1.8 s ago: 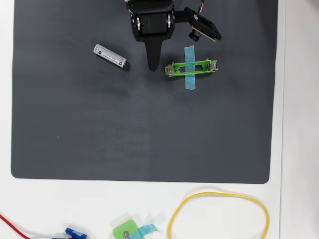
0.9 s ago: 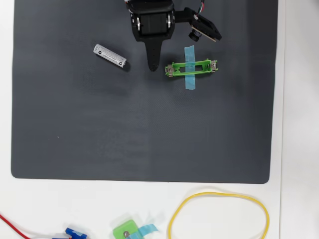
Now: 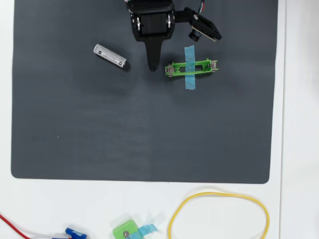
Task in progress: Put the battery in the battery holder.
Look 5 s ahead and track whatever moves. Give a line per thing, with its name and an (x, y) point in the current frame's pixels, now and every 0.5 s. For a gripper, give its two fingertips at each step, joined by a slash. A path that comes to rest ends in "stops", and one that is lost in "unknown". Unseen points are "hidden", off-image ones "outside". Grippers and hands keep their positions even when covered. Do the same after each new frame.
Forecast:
gripper: (154, 80)/(154, 80) (149, 78)/(149, 78) (134, 72)/(134, 72) (123, 62)/(126, 50) (117, 58)/(123, 48) (120, 49)/(126, 39) (127, 46)/(133, 36) (129, 45)/(136, 36) (129, 51)/(135, 41) (129, 52)/(137, 38) (127, 48)/(137, 33)

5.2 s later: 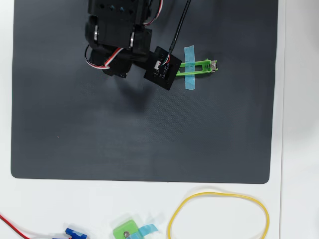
silver AA battery: hidden hidden hidden hidden hidden hidden (148, 55) (176, 47) (191, 49) (199, 52) (200, 55)
gripper: (128, 47)/(137, 32) (128, 46)/(138, 32) (128, 49)/(137, 35) (128, 48)/(137, 33) (128, 47)/(137, 33) (127, 53)/(129, 49) (145, 58)/(146, 54) (180, 50)/(180, 46) (197, 53)/(197, 49) (202, 54)/(202, 50) (205, 57)/(205, 53)

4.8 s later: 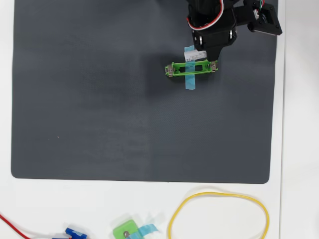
silver AA battery: (202, 53) (197, 57) (194, 60) (194, 60) (196, 61) (198, 62) (198, 63) (200, 65) (200, 65) (197, 68) (196, 69)
gripper: (204, 55)/(203, 51) (202, 58)/(202, 54) (198, 62)/(198, 58) (198, 61)/(198, 57) (200, 61)/(200, 57) (203, 65)/(202, 61) (201, 64)/(201, 60) (201, 64)/(201, 60) (203, 66)/(203, 62) (200, 68)/(199, 64) (196, 71)/(196, 67)

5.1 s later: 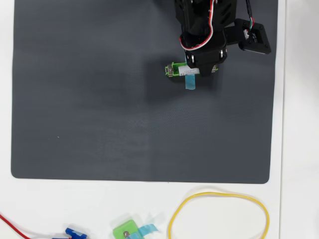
gripper: (196, 71)/(196, 68) (195, 72)/(195, 68) (195, 71)/(195, 67) (191, 67)/(191, 63) (191, 67)/(191, 63) (197, 68)/(197, 64) (197, 67)/(197, 63) (197, 67)/(197, 63) (197, 67)/(197, 63) (193, 64)/(193, 60) (194, 64)/(193, 60)

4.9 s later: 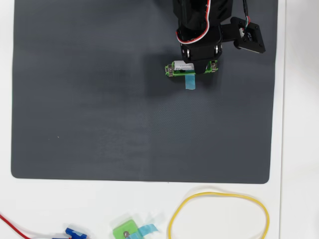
gripper: (193, 64)/(193, 60) (194, 63)/(194, 59) (198, 68)/(198, 64) (198, 68)/(198, 64) (198, 67)/(197, 64) (198, 68)/(197, 64) (197, 69)/(197, 65) (195, 67)/(194, 63) (195, 66)/(194, 62) (192, 62)/(191, 58) (192, 67)/(192, 63)

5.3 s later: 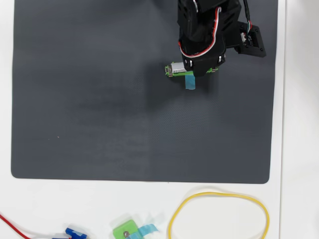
silver AA battery: (187, 67) (193, 64) (193, 64) (193, 64) (190, 63) (193, 66) (194, 68) (192, 68) stops
gripper: (192, 67)/(192, 63) (197, 64)/(197, 60) (197, 64)/(197, 60) (197, 64)/(197, 60) (194, 61)/(194, 57) (197, 66)/(197, 62) (198, 67)/(198, 63) (196, 68)/(196, 64) (196, 68)/(196, 64) (196, 68)/(196, 64) (196, 68)/(195, 37)

